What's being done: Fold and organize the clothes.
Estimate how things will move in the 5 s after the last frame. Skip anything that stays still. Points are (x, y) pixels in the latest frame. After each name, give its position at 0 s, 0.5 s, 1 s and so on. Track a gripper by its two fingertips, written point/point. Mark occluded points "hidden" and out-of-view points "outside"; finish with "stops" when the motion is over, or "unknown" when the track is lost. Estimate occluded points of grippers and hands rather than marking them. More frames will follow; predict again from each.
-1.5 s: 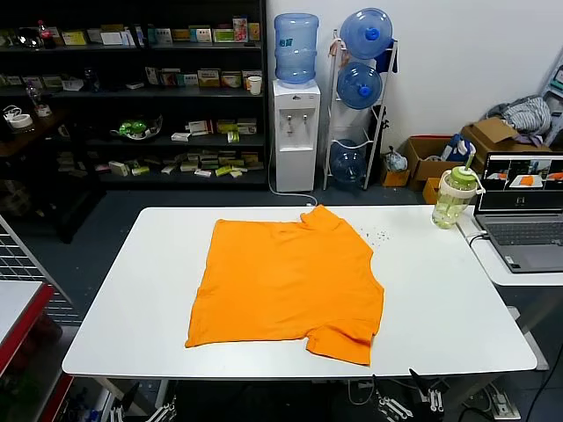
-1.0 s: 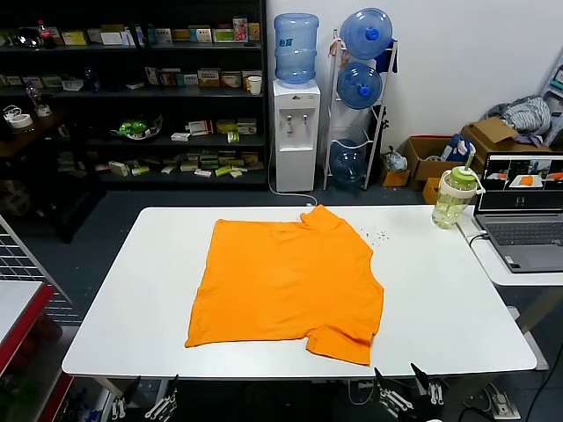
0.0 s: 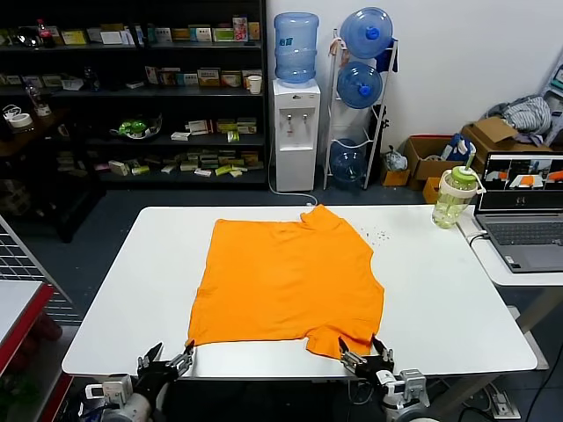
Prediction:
orange t-shirt: (289, 284) (289, 285) (289, 285) (289, 284) (289, 280) (289, 275) stops
robot's left gripper: (160, 342)/(194, 339) (175, 340)/(197, 339) (186, 340)/(190, 339) (182, 341)/(184, 340) (188, 335)/(190, 334) (183, 299)/(185, 299) (188, 283)/(190, 282) (177, 286)/(197, 283) (177, 314)/(209, 310) (179, 314)/(209, 309) (187, 313)/(211, 310)
robot's right gripper: (371, 338)/(339, 339) (363, 339)/(345, 340) (358, 340)/(356, 340) (370, 351)/(367, 351) (374, 332)/(371, 332) (369, 287)/(367, 287) (352, 267)/(346, 267) (369, 266)/(345, 266) (387, 285)/(358, 285) (384, 301)/(356, 299) (377, 301)/(360, 300)

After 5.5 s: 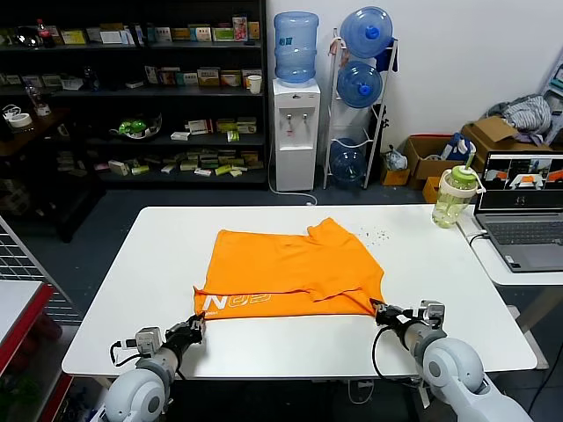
orange t-shirt: (289, 273) (288, 275) (296, 299) (301, 311) stops
robot's left gripper: (198, 312)/(204, 311) (193, 309)/(195, 309) (195, 332)/(196, 332) (187, 347)/(201, 345) (176, 298)/(207, 294) (192, 263)/(220, 259) (207, 256)/(233, 254) (213, 255)/(238, 255) (222, 256)/(233, 256) (227, 254)/(228, 254) (222, 254)/(223, 254)
robot's right gripper: (373, 301)/(371, 301) (383, 301)/(380, 301) (400, 341)/(398, 340) (419, 344)/(403, 342) (413, 275)/(382, 270) (378, 245)/(351, 241) (366, 252)/(340, 249) (362, 258)/(337, 256) (352, 259)/(342, 258) (349, 255)/(347, 255) (363, 259)/(361, 259)

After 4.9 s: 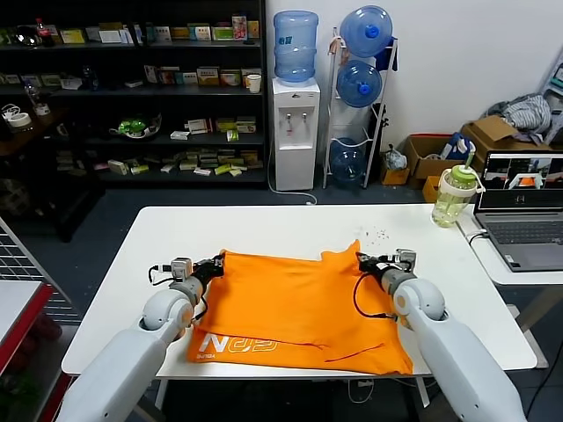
orange t-shirt: (302, 311) (299, 319) (299, 333) (300, 334) (300, 335) (300, 335) (301, 335) (275, 333) (210, 328) (174, 325) (199, 328)
robot's left gripper: (223, 253)/(225, 253) (215, 264)/(216, 264) (214, 292)/(215, 292) (207, 303)/(215, 304) (192, 319)/(219, 322) (197, 326)/(223, 327) (206, 327)/(213, 327) (194, 318)/(196, 318) (104, 306)/(107, 306) (87, 296)/(90, 296) (183, 307)/(186, 307)
robot's right gripper: (360, 256)/(358, 256) (375, 278)/(373, 278) (381, 306)/(378, 306) (388, 318)/(375, 318) (404, 326)/(371, 325) (406, 328)/(373, 327) (406, 329)/(373, 327) (404, 325)/(371, 323) (390, 317)/(358, 315) (387, 318)/(355, 316) (397, 330)/(364, 327)

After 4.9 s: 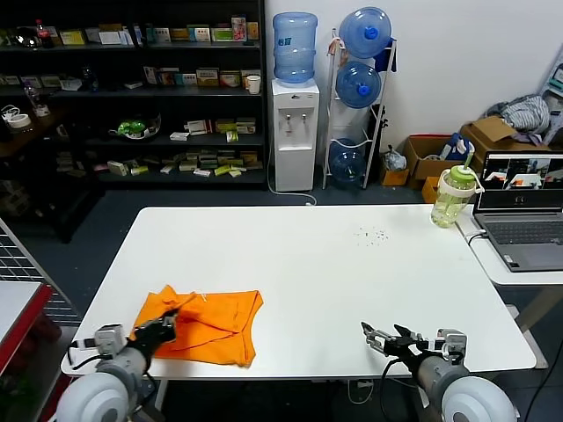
orange t-shirt: (197, 328) (207, 328) (207, 328) (207, 328) (208, 328) (208, 328) (208, 328) (208, 328) (191, 323) (141, 310) (107, 302)
robot's left gripper: (168, 307)/(170, 306) (220, 307)/(223, 307) (220, 304)/(237, 302) (166, 307)/(198, 305) (137, 311)/(165, 312) (149, 317)/(175, 317) (162, 320)/(182, 320) (174, 320)/(178, 320) (171, 311)/(173, 311) (113, 291)/(115, 292) (61, 279)/(64, 280)
robot's right gripper: (395, 328)/(363, 325) (398, 335)/(365, 331) (395, 335)/(362, 332) (392, 333)/(359, 330) (393, 334)/(361, 331) (394, 334)/(362, 331) (395, 336)/(363, 332) (395, 336)/(362, 333) (394, 332)/(362, 329) (396, 312)/(364, 312) (398, 310)/(365, 310)

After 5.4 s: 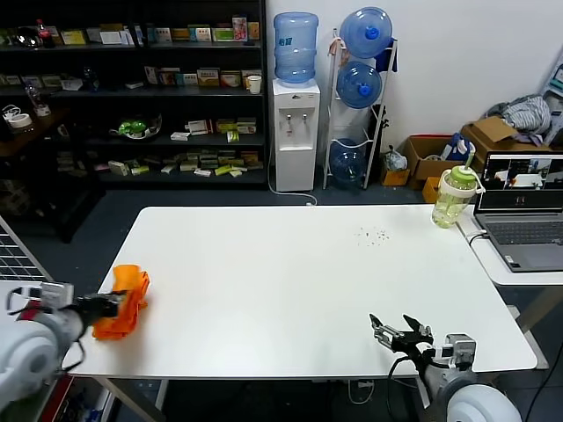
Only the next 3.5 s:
orange t-shirt: (120, 302) (224, 310) (263, 303) (302, 296) (314, 296) (320, 297) (326, 298) (326, 298)
robot's left gripper: (107, 287)/(110, 288) (244, 300)/(247, 300) (298, 281)/(301, 281) (334, 280)/(337, 280) (346, 275)/(359, 274) (284, 263)/(309, 254) (159, 270)/(189, 265) (141, 285)/(178, 286)
robot's right gripper: (404, 316)/(370, 315) (420, 333)/(385, 329) (422, 337)/(387, 333) (422, 335)/(387, 331) (422, 330)/(387, 327) (429, 288)/(394, 288) (454, 280)/(415, 282) (458, 283)/(416, 287)

